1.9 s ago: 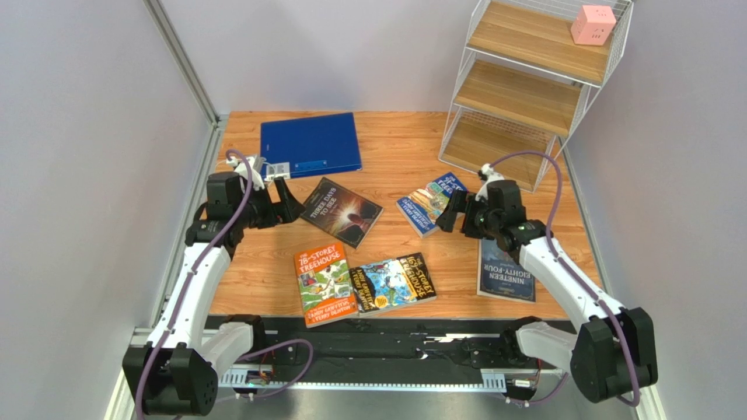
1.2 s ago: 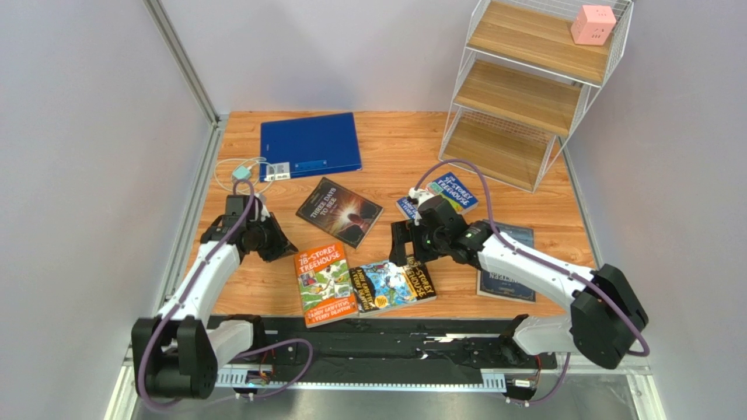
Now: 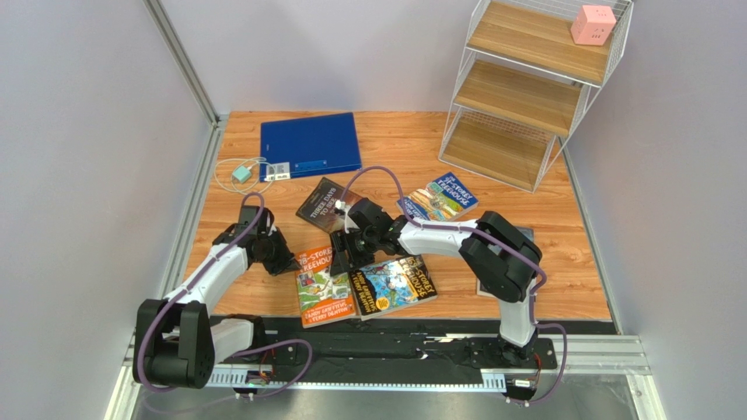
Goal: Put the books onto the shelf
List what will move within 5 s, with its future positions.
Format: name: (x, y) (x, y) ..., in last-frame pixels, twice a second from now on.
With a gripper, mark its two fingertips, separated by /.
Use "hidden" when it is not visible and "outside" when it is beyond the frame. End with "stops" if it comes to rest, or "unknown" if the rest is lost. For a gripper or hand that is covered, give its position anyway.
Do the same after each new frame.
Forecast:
orange 78-Storey Treehouse book: (324, 286) (319, 284) (305, 284) (301, 284) (301, 284) (302, 282) (302, 280) (315, 256) (328, 222) (334, 201) (344, 190)
robot's left gripper: (300, 267)/(300, 267) (304, 264)/(304, 264) (305, 262)/(305, 262) (282, 260)/(282, 260) (271, 273)/(271, 273) (276, 274)/(276, 274) (278, 273)/(278, 273) (270, 269)/(288, 260) (282, 223)/(307, 216) (311, 210)/(329, 217) (333, 208)/(335, 209)
robot's right gripper: (331, 275)/(345, 270) (319, 269)/(332, 265) (319, 278)/(330, 276) (314, 271)/(326, 269) (319, 262)/(330, 261) (316, 264)/(323, 263) (307, 268)/(314, 268) (317, 258)/(317, 258) (339, 194)/(339, 194) (338, 189)/(338, 189) (345, 184)/(350, 184)

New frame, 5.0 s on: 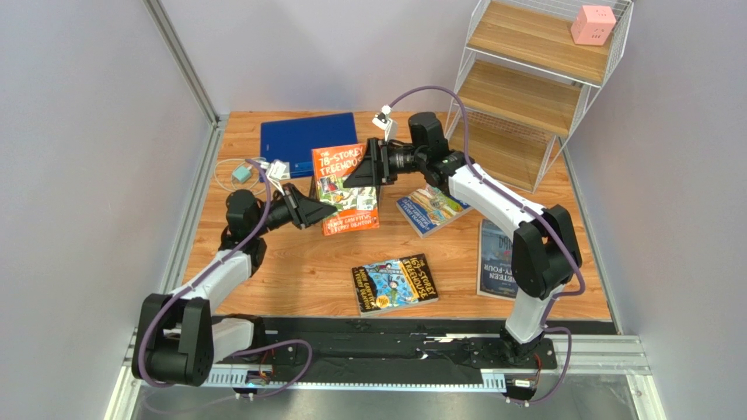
orange 78-Storey Treehouse book: (345, 189) (359, 168) (366, 156) (394, 160) (407, 169) (411, 162) (417, 154) (423, 141) (426, 136) (429, 139) (432, 146)
robot's left gripper: (334, 206)/(335, 206) (339, 172)/(341, 173) (352, 173)/(353, 174) (376, 176)/(376, 177) (389, 183)/(388, 185) (392, 181)/(391, 182) (399, 168)/(398, 169) (404, 151)/(404, 152) (407, 149)/(407, 150) (411, 154)/(411, 155) (414, 160)/(413, 161)
robot's right gripper: (345, 184)/(356, 184) (384, 196)/(398, 199) (401, 205)/(415, 196) (409, 214)/(424, 205) (407, 211)/(422, 203) (407, 207)/(419, 199) (412, 196)/(414, 195) (411, 197)/(417, 195) (425, 199)/(440, 194) (427, 196)/(448, 195) (434, 189)/(436, 189)

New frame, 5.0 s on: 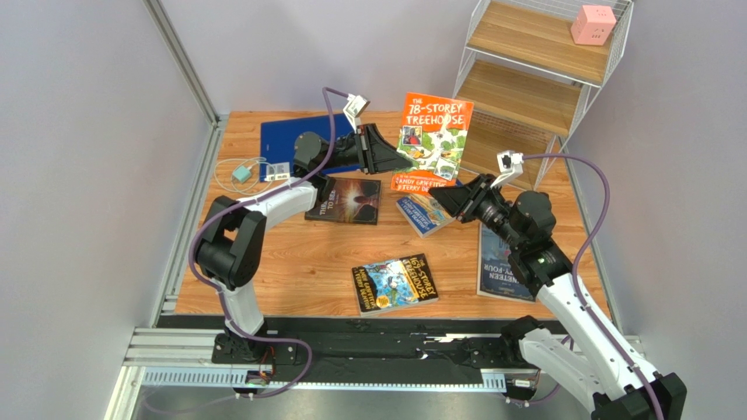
orange 78-Storey Treehouse book: (432, 146) (441, 157) (463, 147) (472, 124) (480, 103) (485, 92) stops
robot's left gripper: (414, 160)/(413, 161) (406, 158)/(410, 162) (357, 150)/(376, 161) (352, 182)/(372, 190) (351, 187)/(370, 196) (345, 191)/(365, 201) (343, 205)/(363, 214) (343, 206)/(362, 216) (342, 209)/(361, 219) stops
robot's right gripper: (434, 189)/(436, 189) (440, 197)/(443, 198) (458, 187)/(462, 188) (462, 156)/(464, 158) (469, 132)/(471, 135) (479, 118)/(482, 121) (476, 106)/(482, 114) (472, 112)/(488, 129) (472, 131)/(488, 145) (459, 147)/(459, 147) (461, 137)/(461, 137)

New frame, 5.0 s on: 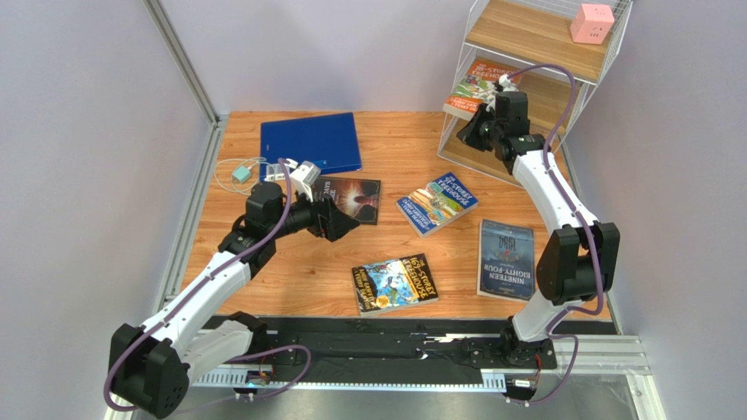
black 169-Storey Treehouse book: (394, 285) (394, 285) (394, 285) (394, 285) (394, 285) (394, 285) (380, 268) (383, 274) (387, 272) (377, 234) (379, 204)
robot's left gripper: (340, 211)/(358, 221) (337, 215)/(357, 224) (334, 220)/(356, 228) (347, 249)/(349, 250) (358, 248)/(358, 248) (358, 250)/(358, 250) (354, 260)/(354, 260) (357, 272)/(357, 272) (364, 269)/(364, 269) (325, 228)/(354, 236) (349, 223)/(368, 239)
robot's right gripper: (461, 135)/(461, 135) (464, 121)/(464, 121) (454, 160)/(458, 161) (431, 244)/(448, 252) (427, 290)/(444, 303) (412, 299)/(432, 313) (383, 240)/(406, 248) (385, 249)/(405, 256) (379, 265)/(380, 266) (374, 223)/(374, 223) (372, 196)/(372, 196)

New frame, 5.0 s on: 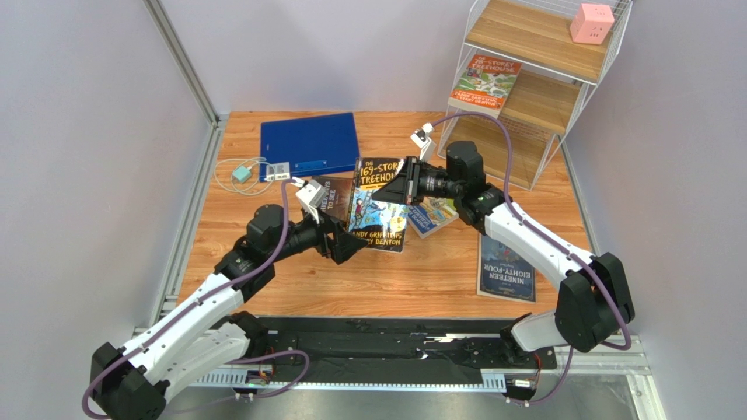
black 169-Storey Treehouse book: (379, 204) (380, 194) (387, 180) (402, 169) (409, 159) (410, 154) (431, 138) (464, 120) (476, 106) (478, 82) (482, 77)
robot's left gripper: (347, 223)/(367, 239) (369, 223)/(370, 223) (373, 207)/(375, 208) (389, 203)/(389, 205) (394, 189)/(394, 191) (394, 185)/(395, 186) (350, 169)/(368, 176) (333, 199)/(352, 206) (331, 205)/(349, 211) (330, 207)/(348, 214) (329, 214)/(346, 221)
robot's right gripper: (373, 196)/(373, 196) (373, 191)/(374, 191) (390, 191)/(407, 189) (404, 197)/(416, 191) (407, 205)/(415, 198) (415, 199)/(416, 199) (428, 188)/(429, 188) (464, 151)/(465, 152) (464, 138)/(464, 139) (469, 109)/(470, 110) (472, 99)/(473, 101)

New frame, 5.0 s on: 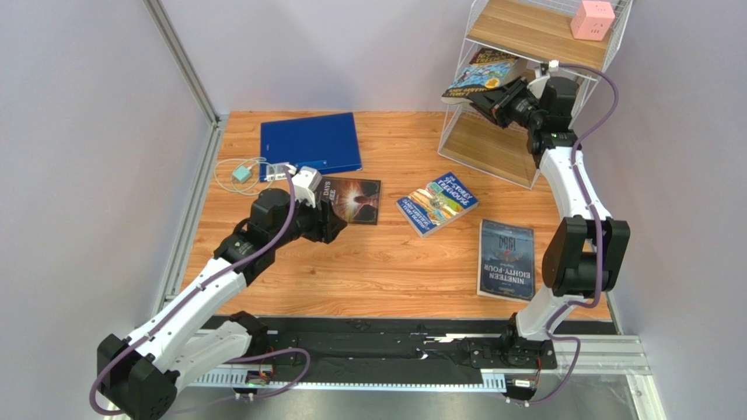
robot's left gripper: (328, 215)/(346, 221) (330, 218)/(347, 224) (331, 220)/(347, 227) (330, 222)/(346, 228) (330, 223)/(346, 229) (329, 222)/(345, 229) (331, 223)/(348, 229) (371, 191)/(372, 191) (396, 180)/(396, 180) (411, 200)/(411, 200) (413, 209)/(413, 209)
robot's right gripper: (472, 97)/(473, 99) (471, 86)/(479, 105) (471, 109)/(481, 128) (460, 122)/(460, 122) (476, 116)/(476, 116) (484, 110)/(484, 110) (474, 139)/(476, 140) (450, 187)/(473, 200) (435, 206)/(454, 222) (433, 203)/(450, 218) (428, 198)/(447, 211)

